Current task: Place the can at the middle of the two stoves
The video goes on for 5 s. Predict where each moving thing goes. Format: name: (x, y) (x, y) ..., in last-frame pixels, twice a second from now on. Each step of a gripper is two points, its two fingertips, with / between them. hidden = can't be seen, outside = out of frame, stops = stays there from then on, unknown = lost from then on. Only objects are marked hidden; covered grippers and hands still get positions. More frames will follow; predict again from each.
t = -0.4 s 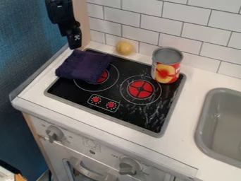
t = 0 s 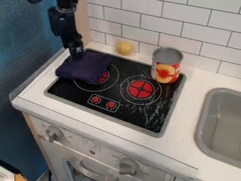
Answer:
red peach can: (166, 65) (166, 65) (166, 65) (166, 65) (166, 65) (163, 66) (148, 67) (133, 68) (123, 72) (114, 76) (108, 79)
black robot gripper: (78, 59)/(76, 57) (113, 75)/(112, 73) (149, 90)/(147, 88) (171, 92)/(170, 90) (184, 87)/(183, 84) (191, 81)/(190, 79) (172, 78)/(172, 75) (154, 75)/(153, 72) (144, 73)/(143, 70) (137, 71)/(135, 69) (133, 70)/(130, 68)

